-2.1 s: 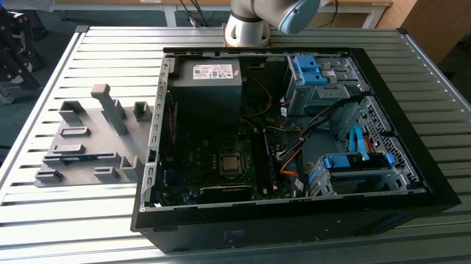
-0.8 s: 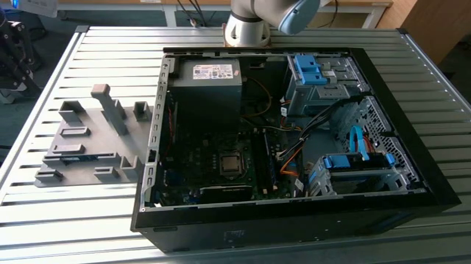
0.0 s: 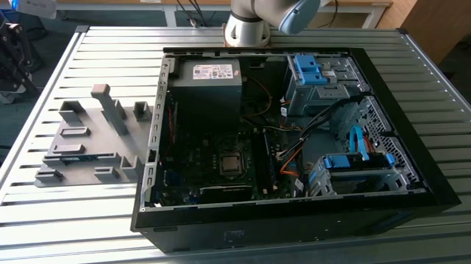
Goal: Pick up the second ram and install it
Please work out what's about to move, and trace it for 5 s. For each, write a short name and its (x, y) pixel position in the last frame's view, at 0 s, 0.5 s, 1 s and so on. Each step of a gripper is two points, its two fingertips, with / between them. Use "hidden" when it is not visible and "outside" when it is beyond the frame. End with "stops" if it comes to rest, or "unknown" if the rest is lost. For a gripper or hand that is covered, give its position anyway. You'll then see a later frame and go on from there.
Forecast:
gripper: (41, 105)/(40, 106) (41, 106)/(40, 106) (41, 105)/(40, 107) (42, 105)/(41, 109) (45, 105)/(42, 112) (46, 107)/(43, 113) (46, 106)/(43, 115) (47, 107)/(43, 117) (49, 109)/(44, 119) (50, 112)/(46, 122) (51, 113)/(47, 123)

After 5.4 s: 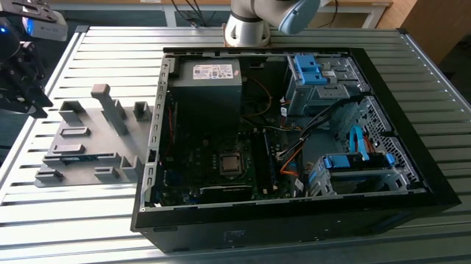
gripper: (52, 114)/(48, 124) (53, 115)/(49, 125) (54, 116)/(49, 126) (54, 117)/(50, 127) (55, 118)/(51, 128) (56, 119)/(52, 129) (56, 120)/(52, 130) stops

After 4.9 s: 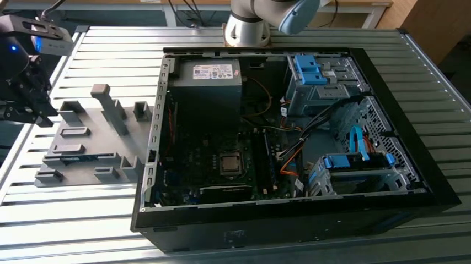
gripper: (56, 123)/(52, 132) (57, 124)/(54, 134) (59, 125)/(55, 135) (59, 127)/(56, 136) (60, 128)/(56, 138) (61, 130)/(57, 140) (61, 131)/(57, 140) (61, 134)/(58, 143) (63, 137)/(59, 147) stops

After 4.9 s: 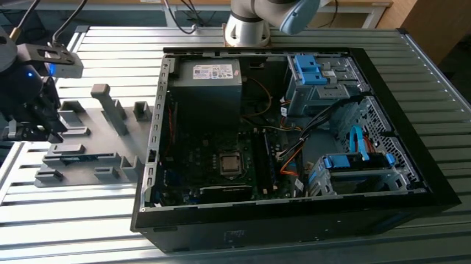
gripper: (64, 138)/(61, 147) (66, 140)/(63, 150) (67, 141)/(63, 151) (67, 141)/(63, 151) (67, 141)/(63, 151) (67, 142)/(64, 152) (68, 145)/(65, 155) (70, 148)/(67, 157) (71, 150)/(68, 159) stops

